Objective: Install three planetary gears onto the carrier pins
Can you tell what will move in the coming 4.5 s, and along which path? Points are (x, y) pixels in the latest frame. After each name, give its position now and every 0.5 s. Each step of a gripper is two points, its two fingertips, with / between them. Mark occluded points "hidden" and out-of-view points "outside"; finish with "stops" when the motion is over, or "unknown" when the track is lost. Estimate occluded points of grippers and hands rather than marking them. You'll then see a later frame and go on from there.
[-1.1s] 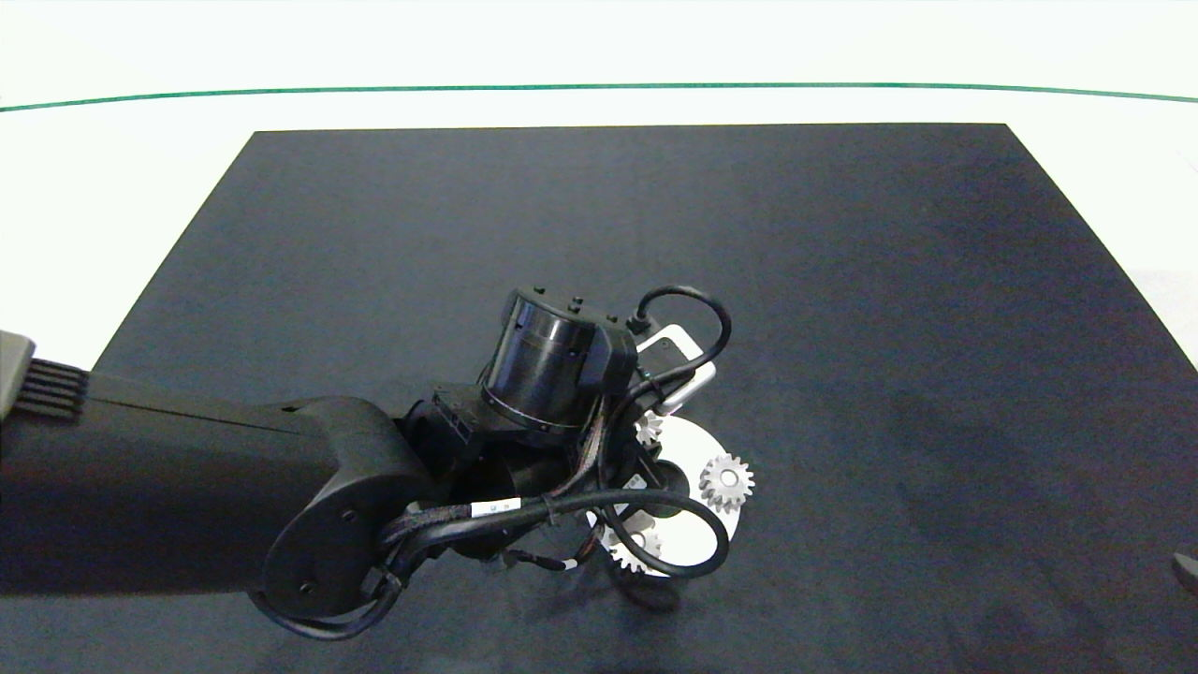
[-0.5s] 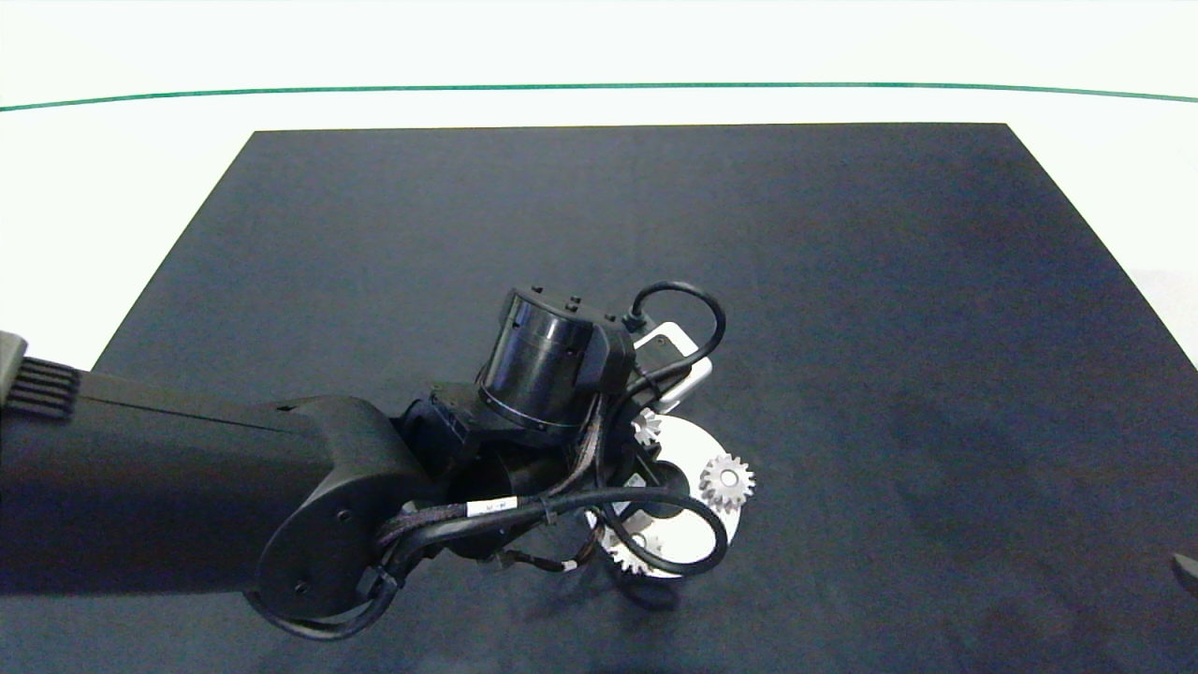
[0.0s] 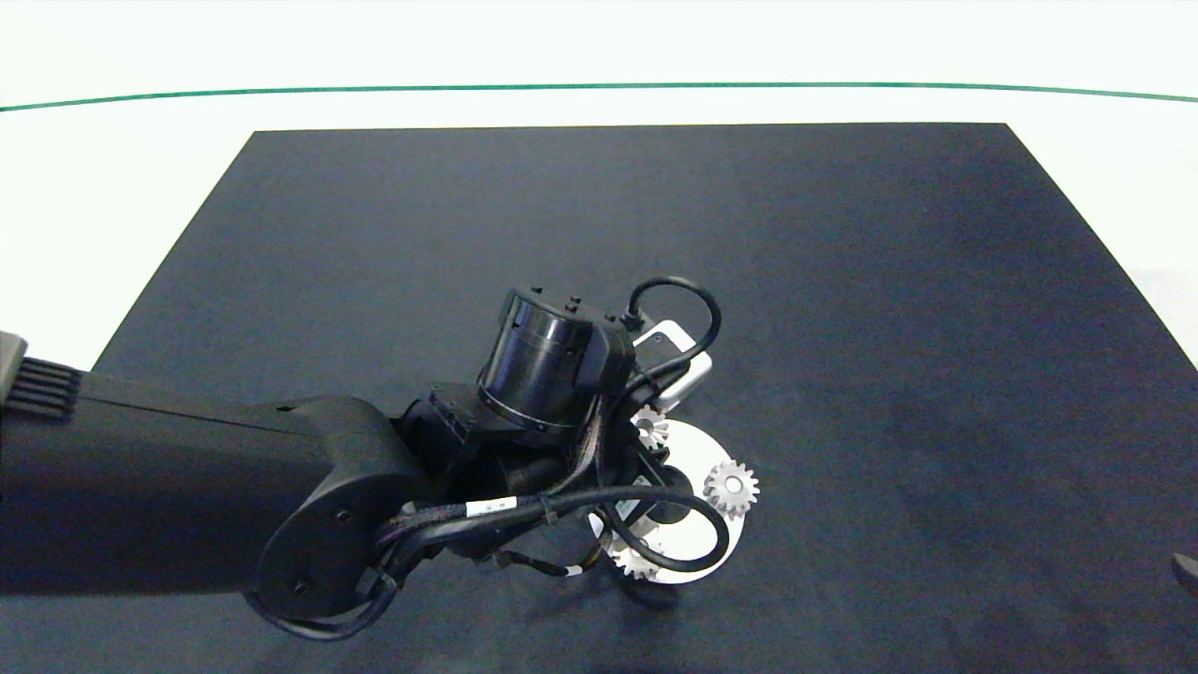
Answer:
robot's left gripper: (648, 437)/(648, 437) (656, 430)/(656, 430) (636, 430)/(636, 430) (632, 426)/(632, 426) (634, 430)/(634, 430) (636, 431)/(636, 431) (641, 432)/(641, 432) (607, 390)/(678, 473) (609, 387)/(682, 470) (584, 371)/(660, 452)

